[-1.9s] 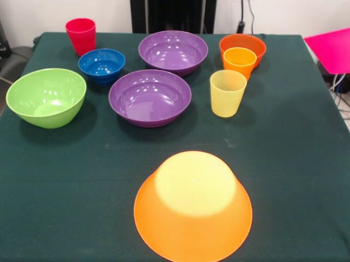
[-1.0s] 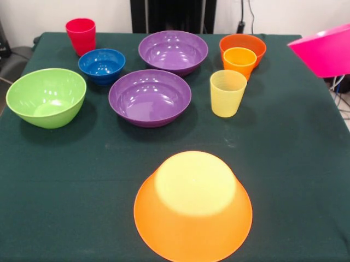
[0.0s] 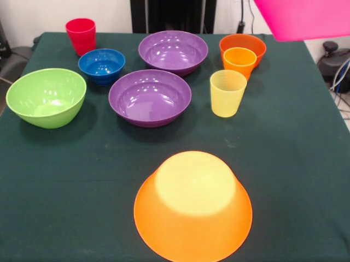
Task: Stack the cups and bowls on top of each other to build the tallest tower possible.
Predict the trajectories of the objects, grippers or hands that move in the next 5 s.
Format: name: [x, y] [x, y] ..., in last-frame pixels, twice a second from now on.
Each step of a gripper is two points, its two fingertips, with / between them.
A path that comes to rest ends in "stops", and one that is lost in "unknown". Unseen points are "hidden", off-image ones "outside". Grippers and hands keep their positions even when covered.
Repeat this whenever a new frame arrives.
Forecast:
large pink bowl: [314, 10] [331, 34] [339, 69] [327, 107] [302, 117] [276, 113] [252, 108] [229, 117] [210, 136] [193, 150] [176, 156]
gripper: outside outside outside outside outside outside [349, 106]/[349, 106] [317, 122]/[317, 122] [281, 155]/[281, 155] [261, 170]/[261, 170] [240, 179]/[240, 179]

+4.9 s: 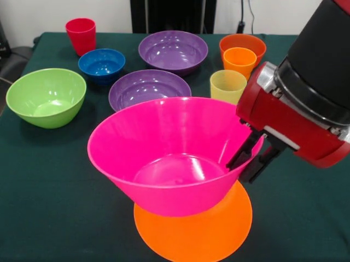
large pink bowl: [176, 156] [178, 158] [180, 159] [189, 161] [198, 162] [201, 161] [196, 158] [188, 153] [189, 148] [191, 143] [189, 140]
gripper: [243, 178]/[243, 178] [240, 181]/[240, 181] [243, 182]/[243, 182] [251, 183]/[251, 183] [262, 182]/[262, 182] [266, 180]/[266, 180] [261, 176]/[261, 176] [253, 163]/[253, 163] [256, 156]/[256, 156] [255, 152]/[255, 152] [250, 151]/[250, 151]

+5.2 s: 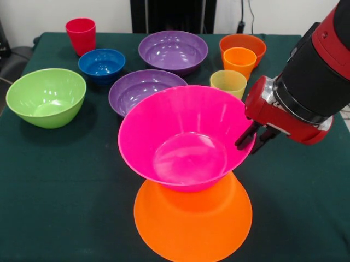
large pink bowl: [187, 139] [187, 141] [187, 142] [192, 144] [203, 148] [209, 152] [208, 153] [206, 153] [202, 153] [192, 155] [188, 156]
gripper: [246, 152]/[246, 152] [245, 156]/[245, 156] [245, 158]/[245, 158] [249, 160]/[249, 160] [266, 167]/[266, 167] [268, 177]/[268, 177] [265, 179]/[265, 179] [264, 181]/[264, 181] [257, 183]/[257, 183] [246, 187]/[246, 187] [255, 196]/[233, 181]

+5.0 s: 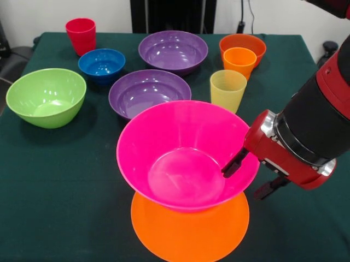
gripper: [250, 193]/[238, 184] [256, 197]/[233, 181] [257, 194]/[233, 178] [264, 188]/[237, 170] [277, 173]/[248, 156] [267, 125]/[238, 113] [258, 100]/[229, 90] [258, 80]/[231, 72] [239, 58]/[215, 52] [233, 57]/[212, 53] [208, 57]/[190, 52]

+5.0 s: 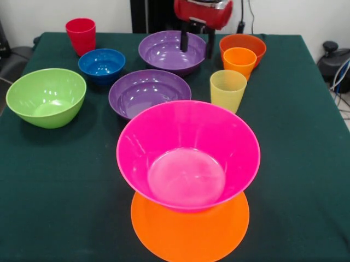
shallow purple bowl: [173, 53] [173, 53] [173, 53] [173, 53] [173, 53] [173, 53] [175, 52] [180, 49] [178, 48] [172, 50] [168, 50]
gripper: [206, 57]/[188, 52] [183, 57]/[169, 49] [194, 57]/[180, 52] [197, 52]/[184, 47] [203, 47]/[190, 41] [205, 49]/[192, 43] [209, 66]/[196, 61] [207, 78]/[194, 72] [202, 79]/[195, 75] [198, 76]/[193, 73] [191, 57]/[191, 56]

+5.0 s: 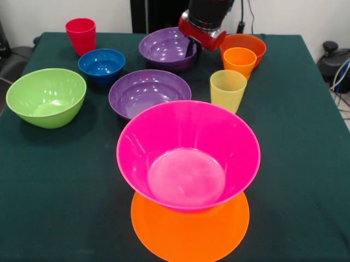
shallow purple bowl: [168, 50] [162, 35] [162, 24] [169, 17] [177, 24] [173, 64] [194, 99] [213, 108] [211, 117] [208, 129] [206, 140]
gripper: [192, 63]/[191, 63] [191, 47]/[191, 47] [185, 36]/[185, 36] [193, 22]/[193, 22] [215, 17]/[215, 17] [231, 47]/[231, 47] [245, 98]/[245, 98] [275, 119]/[275, 119] [276, 128]/[276, 128] [267, 141]/[267, 141] [265, 155]/[265, 155]

